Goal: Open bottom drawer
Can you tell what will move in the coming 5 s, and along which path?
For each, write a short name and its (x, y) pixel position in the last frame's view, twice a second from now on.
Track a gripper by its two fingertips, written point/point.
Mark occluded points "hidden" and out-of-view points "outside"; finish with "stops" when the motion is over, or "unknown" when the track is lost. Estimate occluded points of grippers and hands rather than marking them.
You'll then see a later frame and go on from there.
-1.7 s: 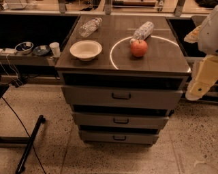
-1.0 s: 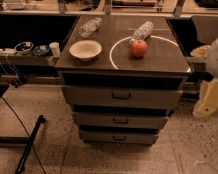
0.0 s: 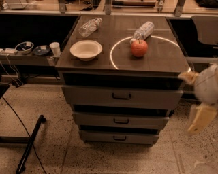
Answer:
robot gripper with yellow fingers: (179, 76)/(188, 133) (153, 108)/(160, 157) (144, 119)/(151, 166) (138, 123)/(143, 167) (133, 130)/(138, 171) (132, 135)/(136, 173) (134, 134)/(136, 169) (135, 136)/(137, 169) (136, 134)/(139, 166) (140, 131)/(143, 162) (146, 130)/(150, 159)

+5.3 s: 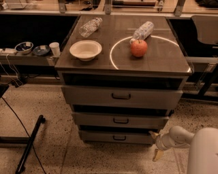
grey drawer with black handle: (119, 135) (119, 135) (119, 135) (119, 135) (119, 135) (119, 135) (119, 135) (118, 137) (118, 139) (118, 141) (118, 143)
robot gripper with yellow fingers: (150, 132)/(154, 161) (149, 132)/(153, 161) (146, 132)/(150, 160) (143, 132)/(147, 159) (140, 131)/(144, 158) (139, 132)/(142, 153) (138, 132)/(139, 149) (138, 135)/(139, 148) (138, 138)/(139, 153) (138, 143)/(140, 157) (138, 149)/(140, 161)

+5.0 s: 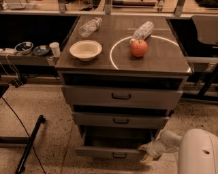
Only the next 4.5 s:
grey drawer with black handle: (118, 143) (118, 145) (118, 146) (118, 146) (118, 146) (118, 147) (118, 150) (118, 151) stops
robot gripper with yellow fingers: (138, 149)/(140, 161) (138, 146)/(142, 161) (137, 145)/(140, 154) (136, 146)/(137, 148) (134, 149)/(135, 151) (133, 152)/(133, 155) (133, 157)/(134, 160) (133, 160)/(134, 163) (135, 163)/(136, 166) (140, 160)/(141, 163)

